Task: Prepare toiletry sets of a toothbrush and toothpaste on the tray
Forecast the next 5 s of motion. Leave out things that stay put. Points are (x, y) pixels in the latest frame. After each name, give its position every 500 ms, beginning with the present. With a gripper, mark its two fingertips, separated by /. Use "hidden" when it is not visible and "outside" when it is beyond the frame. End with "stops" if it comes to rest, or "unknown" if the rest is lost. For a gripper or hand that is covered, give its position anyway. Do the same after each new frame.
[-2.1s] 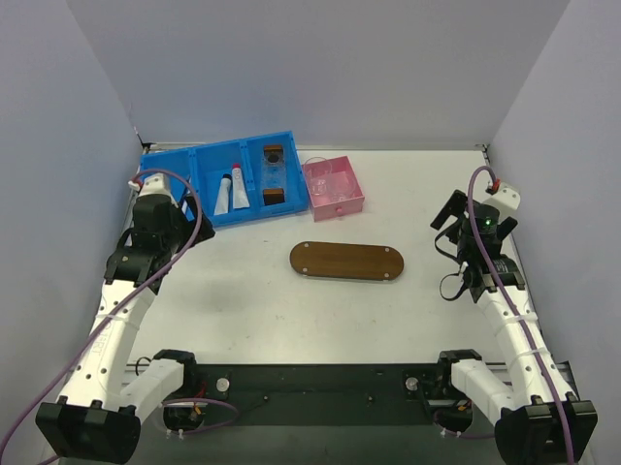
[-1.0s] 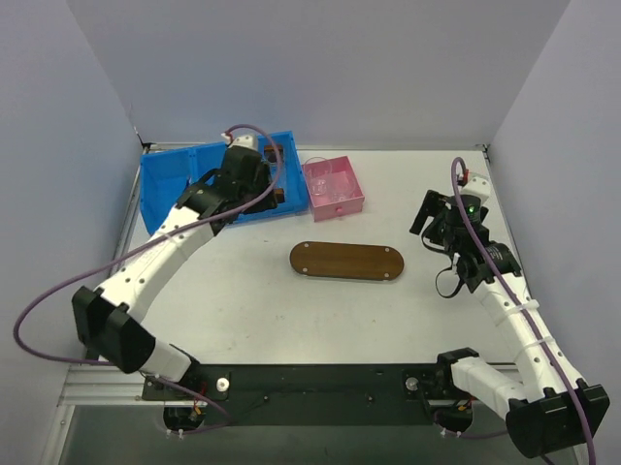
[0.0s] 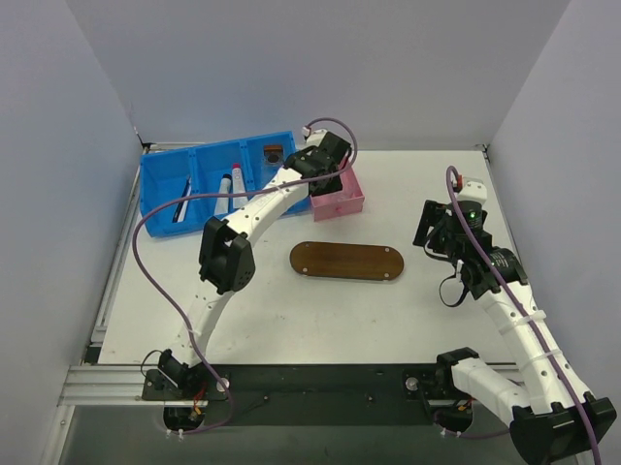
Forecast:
clear plastic cup: (341, 188) (341, 188) (341, 188) (341, 184) (349, 196) (354, 228) (357, 252) (362, 253) (366, 254) (375, 250) (384, 250)
robot's left gripper: (322, 191)/(332, 189) (317, 193)/(327, 191) (321, 192)/(322, 192) (323, 189)/(324, 189) (331, 175)/(332, 175) (340, 243)/(341, 243) (341, 242)/(342, 242) (347, 238)/(348, 238) (353, 240)/(354, 241) (323, 233)/(351, 239) (261, 228)/(291, 228)
robot's right gripper: (420, 230)/(451, 235) (418, 234)/(447, 240) (416, 236)/(446, 242) (416, 232)/(446, 238) (413, 213)/(440, 220) (384, 225)/(405, 230) (370, 238)/(388, 242) (373, 244)/(387, 246) (380, 246)/(384, 246) (389, 242)/(393, 243) (403, 248)/(407, 248)

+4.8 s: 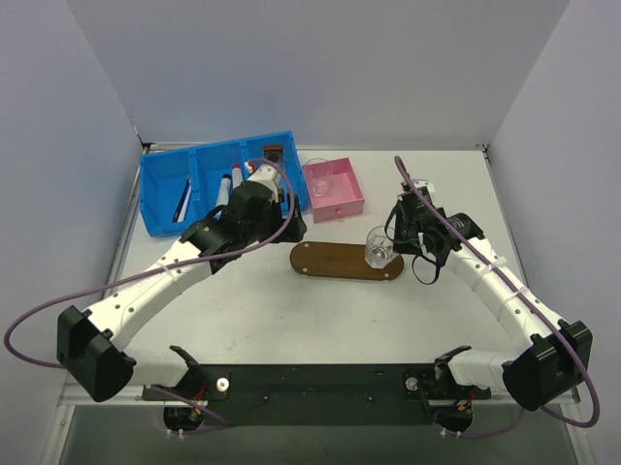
clear plastic cup: (380, 247) (386, 250) (389, 251) (391, 253) (392, 254) (393, 253) (395, 253) (395, 253) (396, 252) (398, 251) (399, 257)
robot's left gripper: (276, 226)/(305, 227) (242, 227)/(273, 224) (244, 231)/(274, 231) stops
robot's right gripper: (396, 245)/(400, 246) (404, 246)/(408, 246) (403, 247)/(407, 247) (406, 248)/(410, 247) (407, 250)/(411, 249) (408, 249)/(412, 249) (410, 249)/(414, 248) (410, 249)/(414, 249) (411, 252)/(417, 251) stops

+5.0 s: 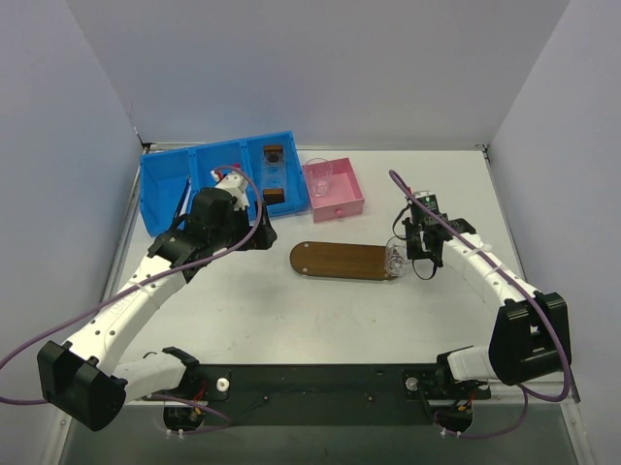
robot's left gripper: (245, 235)/(275, 235) (245, 236)/(275, 237) (245, 236)/(274, 237) (245, 236)/(274, 237) (244, 236)/(274, 237) (244, 236)/(274, 237) (243, 235)/(273, 236) (239, 215)/(266, 215) (268, 179)/(288, 180) (264, 177)/(278, 179) (259, 185)/(272, 186)
robot's right gripper: (413, 254)/(419, 254) (413, 254)/(418, 254) (412, 252)/(417, 252) (410, 249)/(414, 249) (409, 249)/(414, 249) (405, 250)/(420, 250) (402, 246)/(421, 246) (407, 211)/(426, 213) (416, 216)/(434, 220) (413, 219)/(431, 221) (409, 222)/(425, 224)

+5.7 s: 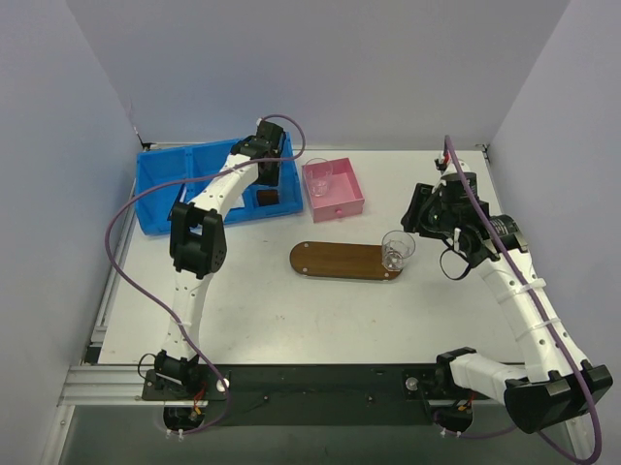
clear holder with brown wooden ends: (269, 175) (271, 175) (273, 174) (274, 175) (275, 176) (276, 176) (275, 177) (273, 183) (283, 199) (319, 246) (327, 261)
robot's left gripper: (256, 184)/(268, 185) (262, 183)/(273, 184) (255, 181)/(266, 182) (259, 186)/(270, 187) (261, 186)/(267, 186) (261, 187)/(267, 187) (258, 183)/(265, 183) (255, 181)/(262, 182) (259, 200)/(266, 202) (296, 244)/(302, 249) (307, 256)/(312, 261)
robot's right gripper: (404, 221)/(420, 223) (402, 221)/(418, 224) (401, 223)/(417, 225) (400, 222)/(416, 224) (400, 222)/(416, 224) (400, 222)/(416, 224) (400, 220)/(416, 223) (401, 213)/(417, 215) (398, 210)/(414, 211) (369, 223)/(387, 219) (350, 244)/(366, 239)

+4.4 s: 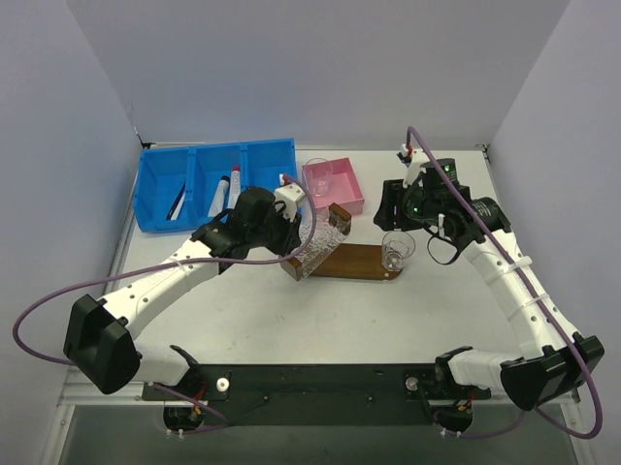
clear holder with brown wooden ends: (317, 242) (326, 260) (329, 264) (331, 268) (332, 268) (327, 269) (293, 300) (278, 318) (277, 322) (274, 321) (273, 317)
robot's left gripper: (293, 237)/(299, 241) (305, 254)/(310, 259) (308, 257)/(313, 262) (310, 259)/(315, 265) (310, 260)/(315, 265) (310, 260)/(314, 265) (312, 266)/(312, 266) (299, 278)/(306, 286) (294, 302)/(304, 312) (302, 311)/(302, 311) (295, 301)/(295, 301)
robot's right gripper: (375, 220)/(393, 217) (353, 241)/(370, 236) (349, 249)/(365, 243) (352, 247)/(369, 241) (348, 250)/(365, 243) (347, 254)/(363, 247) (343, 259)/(359, 253) (340, 259)/(356, 253) (342, 251)/(359, 246) (347, 257)/(364, 252) (352, 254)/(369, 249)

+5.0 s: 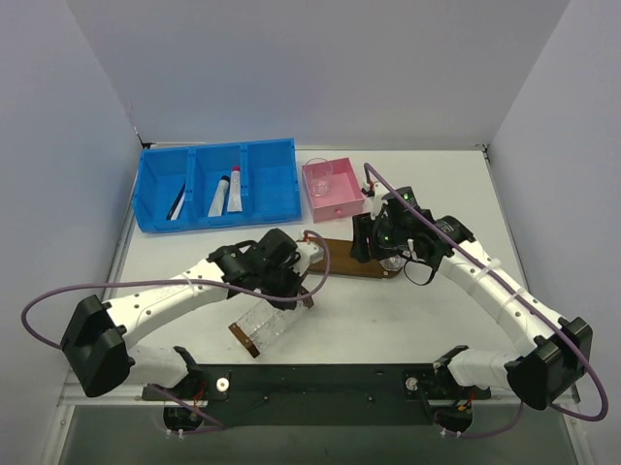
clear holder with brown wooden ends: (272, 320) (278, 309) (284, 302) (289, 295) (290, 293) (288, 287) (301, 272) (318, 261) (330, 247) (336, 244) (338, 247)
robot's left gripper: (294, 305)/(294, 305) (312, 275)/(312, 275) (308, 275)/(308, 275) (309, 270)/(309, 270) (309, 267)/(309, 267) (307, 262)/(310, 263) (302, 231)/(313, 235) (277, 209)/(297, 214) (269, 219)/(290, 223) (269, 227)/(290, 229) (271, 231)/(292, 233)
robot's right gripper: (351, 254)/(369, 249) (330, 263)/(347, 254) (315, 273)/(333, 262) (313, 270)/(330, 258) (313, 270)/(325, 261) (314, 266)/(327, 258) (330, 259)/(345, 254) (350, 255)/(366, 253) (357, 245)/(372, 247) (361, 247)/(375, 250) (361, 249)/(376, 253)

